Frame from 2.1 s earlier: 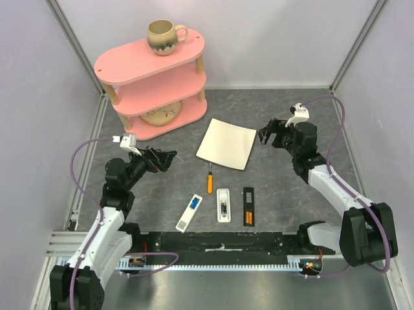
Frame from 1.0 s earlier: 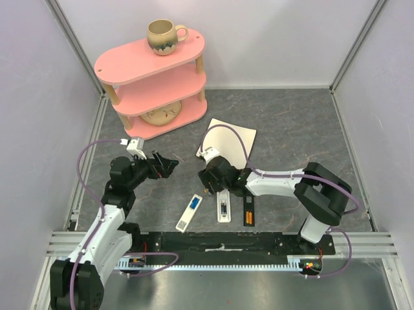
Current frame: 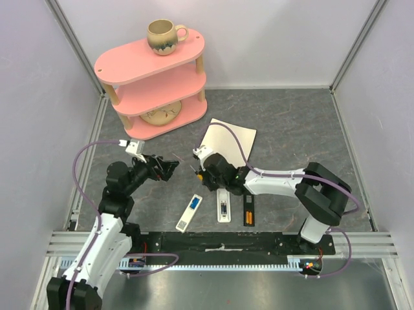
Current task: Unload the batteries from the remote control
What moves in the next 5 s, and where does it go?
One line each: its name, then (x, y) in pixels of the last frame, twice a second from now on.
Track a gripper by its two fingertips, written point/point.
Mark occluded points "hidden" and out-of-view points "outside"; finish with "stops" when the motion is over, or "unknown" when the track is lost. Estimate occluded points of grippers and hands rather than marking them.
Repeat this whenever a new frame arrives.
orange-handled screwdriver: (200, 176) (207, 169) (217, 176) (219, 177) hidden hidden (227, 165) (227, 166) (224, 162) (223, 158) (222, 156)
robot's left gripper: (163, 157)/(178, 161) (190, 155)/(203, 169) (208, 164)/(216, 185) (211, 169)/(215, 178) (213, 175)/(214, 177) (215, 172)/(216, 174) (228, 170)/(229, 172) (229, 169)/(230, 171) (221, 158)/(229, 177) (226, 163)/(229, 169) (226, 164)/(226, 165)
robot's right gripper: (206, 180)/(206, 180) (215, 167)/(215, 167) (217, 176)/(217, 176) (218, 177)/(218, 177) (216, 174)/(223, 167) (228, 155)/(245, 144) (220, 164)/(229, 150) (222, 159)/(223, 157) (218, 154)/(220, 152) (216, 157)/(218, 155) (218, 155)/(231, 144)

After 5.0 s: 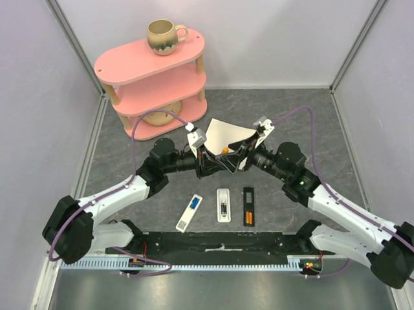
orange-handled screwdriver: (223, 156) (217, 158) (217, 158) (217, 159) (223, 164) (228, 167) (230, 169) (235, 169) (239, 162) (237, 164) (231, 163)
slim white remote with QR label: (189, 213) (189, 213) (189, 213) (189, 213) (189, 213) (189, 213) (189, 213) (190, 211) (209, 183) stops
blue battery: (193, 203) (193, 203) (193, 203) (193, 203) (193, 203) (193, 203) hidden hidden hidden hidden (215, 174)
robot's left gripper: (226, 164)/(227, 166) (222, 164)/(222, 165) (222, 164)/(222, 165) (222, 165)/(223, 166) (218, 161)/(223, 173) (198, 183)/(211, 192) (188, 199)/(203, 207) (195, 201)/(199, 204) (213, 176)/(218, 180) (207, 175)/(217, 186) (200, 182)/(209, 188)
robot's right gripper: (217, 156)/(228, 145) (222, 155)/(231, 144) (216, 155)/(218, 151) (216, 152)/(217, 151) (222, 151)/(222, 151) (230, 154)/(230, 154) (231, 156)/(231, 156) (236, 155)/(236, 155) (240, 148)/(240, 148) (239, 152)/(239, 152) (234, 150)/(234, 150)

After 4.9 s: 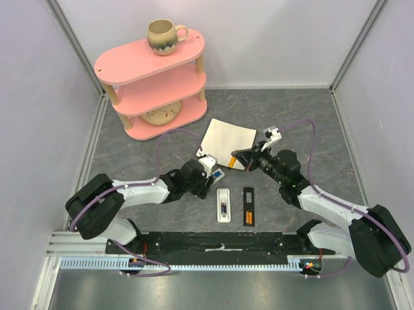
orange-handled screwdriver: (232, 163) (224, 160) (224, 154) (224, 155) (226, 157) stops
robot's right gripper: (235, 152)/(235, 152) (228, 147)/(228, 147) (228, 138)/(228, 138) (228, 142)/(228, 142) (228, 146)/(228, 146) stops

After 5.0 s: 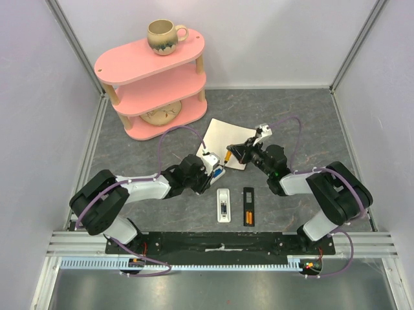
robot's right gripper: (229, 147)/(229, 147) (235, 147)/(235, 147) (236, 148)/(236, 148) (232, 150)/(232, 150) (230, 152)/(230, 152) (235, 136)/(235, 136) (233, 142)/(233, 142) (232, 144)/(232, 144) (227, 148)/(227, 148) (231, 147)/(231, 147) (232, 142)/(232, 142)

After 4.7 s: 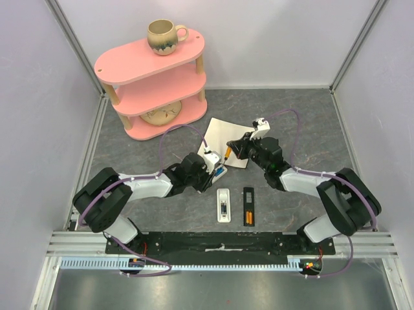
orange-handled screwdriver: (227, 154) (229, 154) (229, 156) (221, 162) (220, 168) (221, 164) (223, 159) stops
robot's left gripper: (206, 180)/(211, 184) (206, 180)/(211, 184) (206, 180)/(211, 184) (206, 179)/(211, 184) (207, 179)/(211, 184) (204, 177)/(214, 186) (203, 170)/(212, 178) (205, 174)/(211, 179) (201, 170)/(208, 175) (197, 168)/(205, 174) (205, 174)/(211, 178)
robot's right gripper: (231, 142)/(231, 142) (233, 141)/(233, 141) (232, 144)/(232, 144) (222, 148)/(222, 148) (221, 162)/(221, 162) (225, 149)/(225, 149) (226, 147)/(226, 147) stops

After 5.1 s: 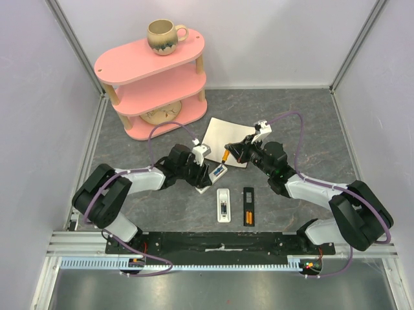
orange-handled screwdriver: (224, 157) (226, 158) (227, 159) (229, 160) (231, 159) (234, 159) stops
slim white remote with QR label: (212, 179) (213, 183) (214, 187) (215, 190) (216, 187) (216, 183) stops
blue battery: (218, 170) (211, 169) (204, 168) (198, 166) hidden hidden hidden hidden hidden hidden hidden
robot's left gripper: (206, 179)/(212, 183) (210, 189)/(215, 192) (207, 190)/(213, 194) (208, 192)/(216, 199) (211, 190)/(216, 195) (210, 181)/(215, 186) stops
robot's right gripper: (229, 145)/(229, 145) (227, 146)/(227, 146) (229, 144)/(229, 144) (232, 148)/(232, 148) (233, 149)/(233, 149) (240, 145)/(240, 145) (237, 147)/(237, 147) (236, 146)/(236, 146) stops

